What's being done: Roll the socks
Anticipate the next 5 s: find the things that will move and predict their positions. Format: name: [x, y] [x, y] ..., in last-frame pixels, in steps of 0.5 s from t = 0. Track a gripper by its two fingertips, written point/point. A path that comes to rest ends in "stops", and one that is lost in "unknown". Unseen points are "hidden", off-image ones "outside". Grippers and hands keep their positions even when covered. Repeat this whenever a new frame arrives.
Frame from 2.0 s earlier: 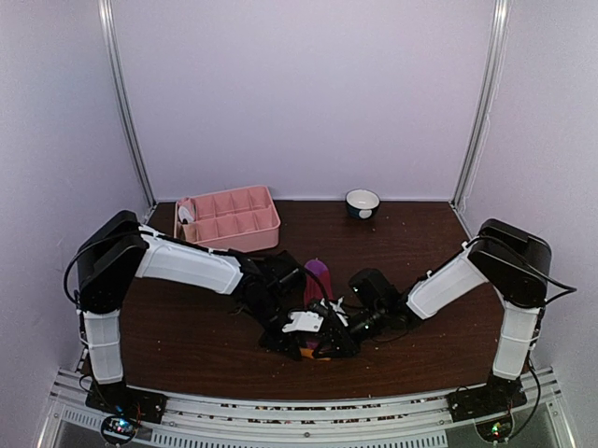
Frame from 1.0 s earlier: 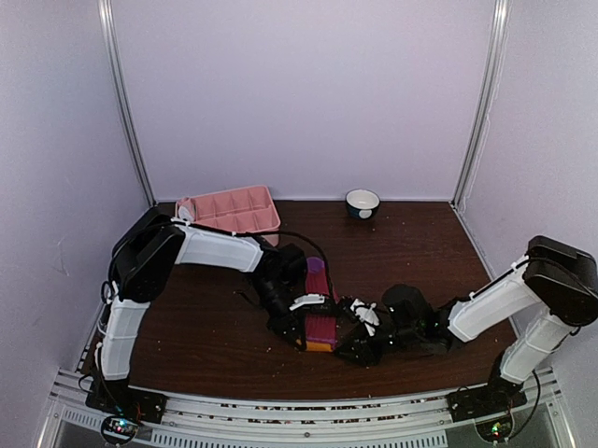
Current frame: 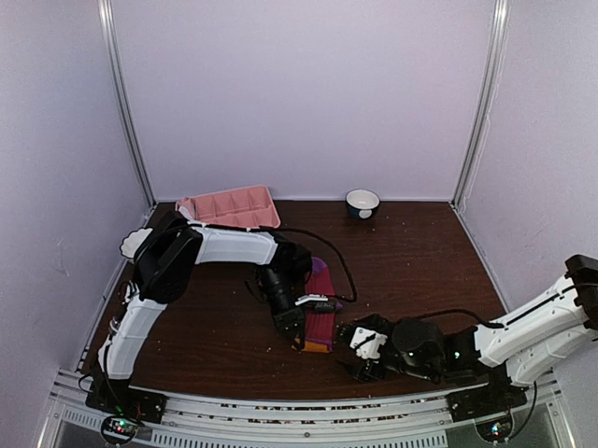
robot's left gripper: [300, 348]/[300, 348] [300, 348]/[301, 349] [300, 348]/[301, 349] [299, 346]/[301, 350] [280, 324]/[280, 339] [300, 333]/[289, 358] [306, 334]/[299, 350] [312, 329]/[302, 352] [311, 334]/[303, 351] [311, 336]/[303, 354] [314, 333]/[311, 340]
robot's right gripper: [337, 360]/[351, 325] [306, 364]/[306, 349] [311, 359]/[312, 346] [313, 350]/[313, 347] [313, 348]/[313, 347] [320, 344]/[320, 344] stops

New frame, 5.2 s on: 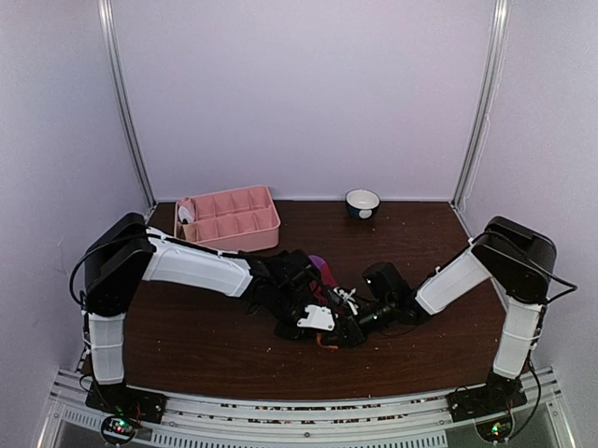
magenta sock with purple toe: [322, 302] [320, 308] [314, 314] [312, 315] [312, 315] [312, 315] [312, 315] [312, 314] [311, 310] stops
robot's left gripper: [315, 333]/[314, 336] [305, 344]/[304, 346] [296, 352]/[295, 354] [296, 351]/[296, 352] [295, 350]/[295, 351] [295, 350]/[295, 351] [295, 350]/[295, 351] [295, 349]/[295, 352] [280, 331]/[278, 345] [290, 333]/[284, 350] [300, 333]/[295, 348]
robot's right gripper: [322, 342]/[323, 341] [345, 335]/[349, 330] [365, 287]/[395, 279] [377, 283]/[406, 271] [326, 362]/[336, 337] [294, 364]/[297, 350] [304, 361]/[306, 349] [307, 353]/[309, 344] [310, 348]/[311, 346] [313, 343]/[313, 342] [315, 340]/[315, 339]

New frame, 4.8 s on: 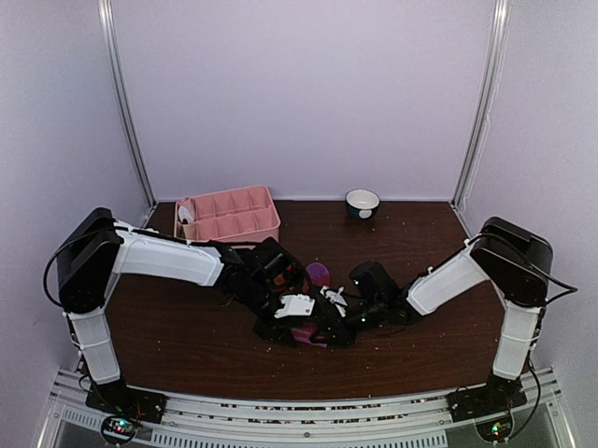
magenta sock with purple toe: [313, 307] [316, 306] [320, 303] [315, 309] [311, 315] stops
robot's left gripper: [301, 327]/[295, 346] [301, 334]/[300, 338] [305, 336]/[305, 337] [299, 346]/[298, 347] [290, 355]/[290, 355] [289, 352]/[289, 353] [289, 352]/[289, 353] [286, 349]/[284, 355] [277, 324]/[272, 341] [276, 312]/[274, 330] [290, 330]/[283, 351]
robot's right gripper: [314, 340]/[315, 339] [315, 340]/[316, 338] [331, 343]/[337, 336] [355, 327]/[370, 311] [359, 326]/[381, 304] [313, 376]/[318, 349] [301, 365]/[302, 350] [300, 355]/[301, 353] [303, 349]/[303, 347] [298, 355]/[299, 354] [303, 343]/[304, 343]

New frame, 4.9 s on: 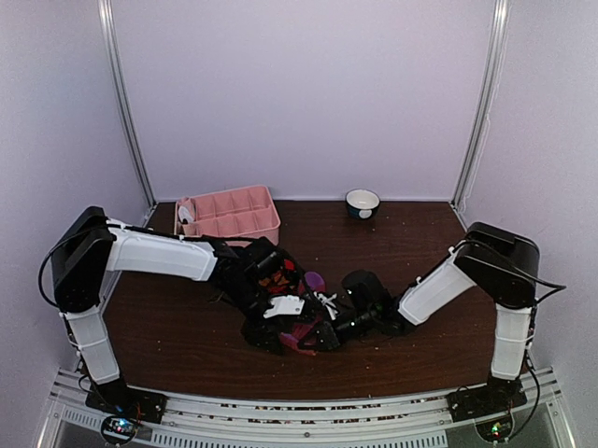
magenta sock with purple toe: [306, 316] [309, 309] [311, 309] [314, 308] [314, 308] [313, 311] [311, 314] [308, 316] stops
robot's left gripper: [288, 330]/[281, 351] [289, 325]/[281, 345] [298, 325]/[289, 346] [298, 330]/[292, 342] [301, 332]/[299, 335] [297, 339]/[295, 341] [294, 345]/[294, 346] [291, 349]/[291, 350] [289, 350]/[289, 351] [288, 346]/[286, 351] [274, 320]/[271, 335]
robot's right gripper: [302, 346]/[302, 346] [307, 338]/[308, 337] [306, 339]/[307, 339] [307, 338]/[308, 338] [313, 338]/[318, 338] [355, 341]/[362, 335] [329, 348]/[336, 330] [305, 362]/[306, 344] [307, 354]/[307, 341] [306, 352]/[306, 349] [307, 344]/[308, 342]

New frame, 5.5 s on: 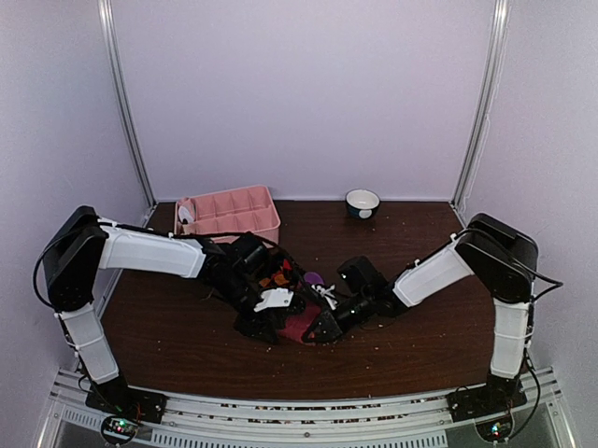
robot's left gripper: [283, 327]/[278, 343] [292, 325]/[285, 342] [297, 328]/[295, 334] [298, 329]/[298, 331] [296, 333]/[296, 334] [293, 348]/[293, 348] stops
robot's right gripper: [306, 340]/[307, 340] [310, 338]/[311, 338] [310, 338]/[312, 338] [321, 335]/[328, 334] [347, 328]/[370, 315] [344, 317]/[372, 292] [300, 342]/[318, 309] [304, 354]/[317, 318] [310, 367]/[313, 332] [297, 358]/[297, 338] [301, 359]/[300, 347]

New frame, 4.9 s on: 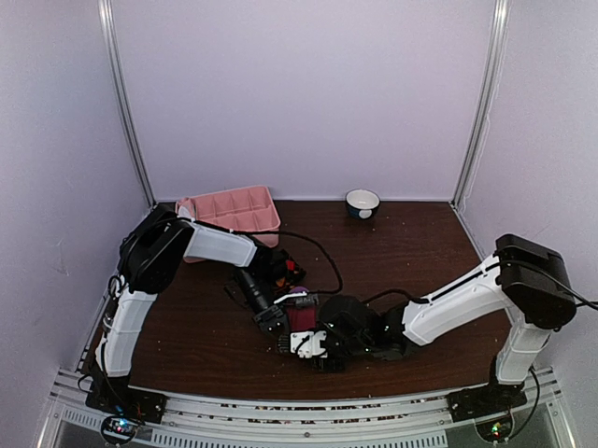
magenta sock with purple toe: [300, 323] [296, 323] [292, 322] [290, 322] [293, 321] [296, 320] [299, 321] [303, 323] [310, 324] [316, 325] [320, 326]
robot's left gripper: [290, 348]/[290, 348] [283, 341]/[279, 347] [268, 303]/[265, 317] [263, 309]/[259, 326] [289, 322]/[282, 344] [286, 330]/[283, 342] [290, 333]/[289, 338] [296, 343]/[294, 347] [301, 347]/[299, 351] [305, 342]/[303, 347] [309, 340]/[307, 344]
robot's right gripper: [300, 360]/[300, 345] [298, 350]/[298, 346] [295, 352]/[296, 348] [294, 345]/[295, 343] [296, 344]/[298, 343] [295, 343]/[297, 343] [309, 336]/[317, 334] [331, 319]/[337, 317] [308, 312]/[308, 312] [334, 303]/[336, 303] [343, 331]/[351, 318]

